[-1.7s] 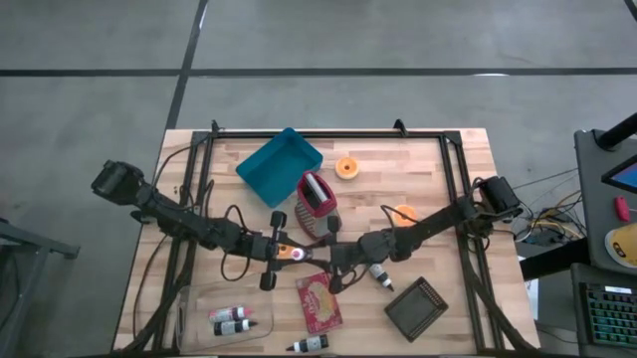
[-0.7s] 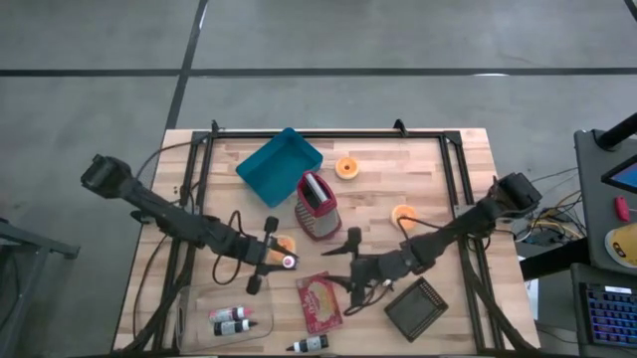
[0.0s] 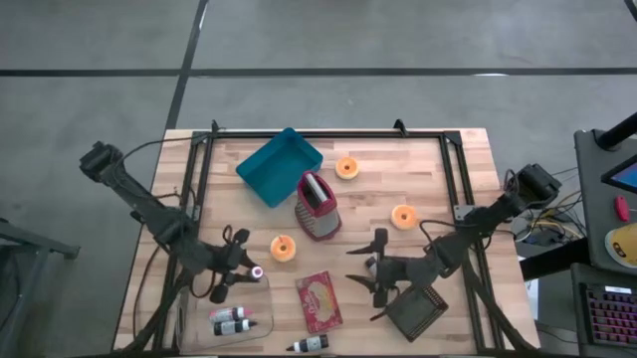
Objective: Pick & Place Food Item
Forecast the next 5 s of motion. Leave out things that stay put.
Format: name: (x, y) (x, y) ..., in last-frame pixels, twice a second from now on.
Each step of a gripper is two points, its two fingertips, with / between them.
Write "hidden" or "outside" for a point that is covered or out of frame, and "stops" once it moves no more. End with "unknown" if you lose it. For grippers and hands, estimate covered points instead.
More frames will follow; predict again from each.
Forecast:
pink bottle with white label: (257, 272) (251, 285) (246, 298) (240, 297) stops
robot's left gripper: (262, 273)/(260, 281) (247, 292)/(243, 299) (244, 298)/(242, 305) (246, 294)/(243, 307) (247, 288)/(242, 306) (260, 258)/(258, 277) (271, 249)/(271, 269) (270, 244)/(271, 265) (266, 238)/(268, 259) stops
robot's right gripper: (346, 275)/(347, 254) (351, 271)/(352, 250) (356, 267)/(357, 247) (360, 267)/(361, 246) (362, 268)/(363, 248) (365, 270)/(366, 251) (376, 273)/(378, 255) (378, 274)/(382, 258) (376, 279)/(380, 264) stops

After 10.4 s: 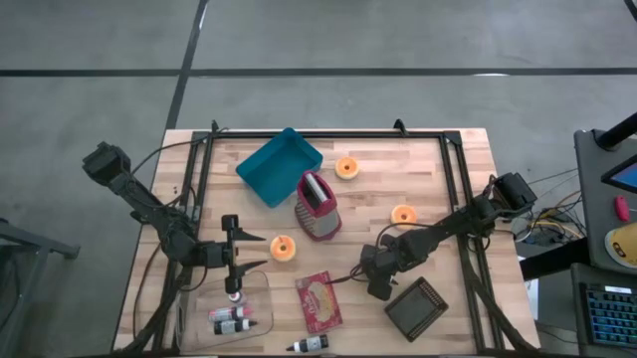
dark bottle with white label: (381, 273) (381, 273) (377, 271) hidden (351, 262) (333, 259) (315, 257) (311, 257) stops
robot's left gripper: (265, 241)/(267, 262) (265, 241)/(267, 262) (265, 241)/(267, 262) (265, 242)/(266, 263) (265, 243)/(266, 264) (266, 246)/(265, 268) (269, 247)/(267, 268) (284, 242)/(281, 264) (299, 244)/(296, 265) (303, 242)/(300, 263) (314, 244)/(311, 266)
robot's right gripper: (373, 277)/(374, 271) (373, 276)/(374, 271) (368, 274)/(369, 268) (362, 272)/(363, 266) (354, 268)/(355, 262) (328, 261)/(329, 254) (310, 260)/(310, 252) (305, 260)/(305, 253) stops

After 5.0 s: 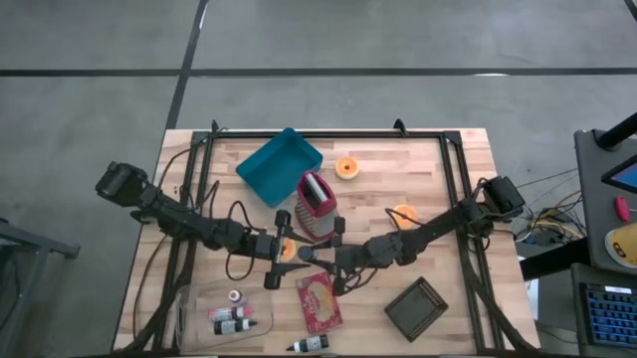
dark bottle with white label: (307, 255) (306, 255) (306, 255) (306, 255) (306, 255) (306, 256) (302, 255) (286, 255) (266, 258) (251, 265) (235, 271)
robot's left gripper: (314, 244)/(311, 266) (314, 245)/(311, 264) (313, 250)/(311, 260) (313, 250)/(311, 260) (313, 252)/(311, 261) (312, 252)/(311, 261) (311, 252)/(310, 261) (295, 251)/(294, 260) (272, 255)/(271, 264) (259, 260)/(257, 269) (243, 270)/(241, 278)
robot's right gripper: (303, 257)/(304, 249) (303, 258)/(303, 251) (303, 257)/(303, 249) (303, 257)/(303, 249) (303, 260)/(303, 246) (304, 266)/(305, 245) (313, 270)/(313, 249) (325, 270)/(326, 251) (337, 271)/(338, 252) (346, 270)/(348, 251) (357, 269)/(359, 250)

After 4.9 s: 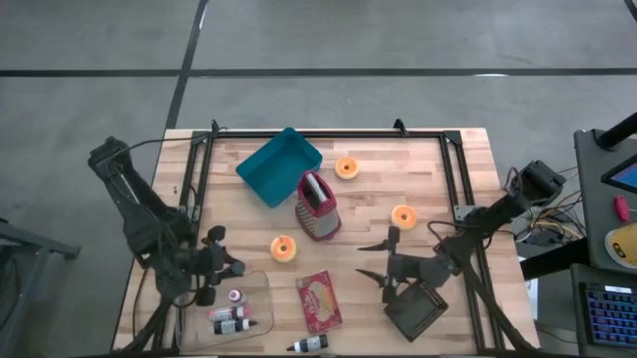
dark bottle with white label: (238, 268) (224, 283) hidden hidden hidden hidden hidden hidden (216, 300) stops
robot's left gripper: (246, 265)/(245, 274) (230, 282)/(229, 290) (227, 299)/(225, 306) (224, 304)/(222, 312) (225, 307)/(224, 315) (229, 304)/(226, 317) (229, 301)/(226, 319) (236, 295)/(230, 313) (253, 260)/(252, 280) (271, 274)/(264, 294) (290, 231)/(287, 250)

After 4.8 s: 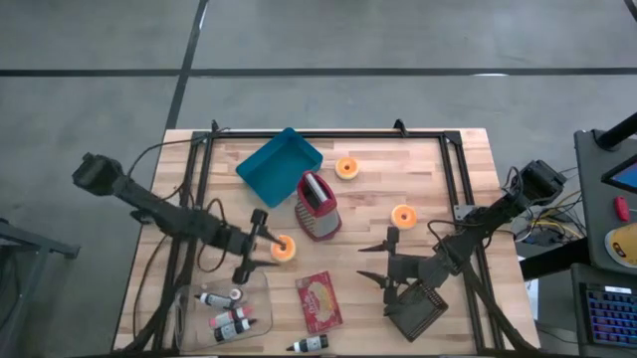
robot's left gripper: (285, 248)/(280, 266) (292, 221)/(290, 239) stops
robot's right gripper: (357, 270)/(358, 251) (353, 260)/(355, 242) (355, 229)/(358, 211) (372, 218)/(376, 200) (373, 216)/(377, 200) (385, 210)/(391, 196) (396, 209)/(402, 196) (397, 215)/(402, 202) (404, 211)/(409, 197) stops

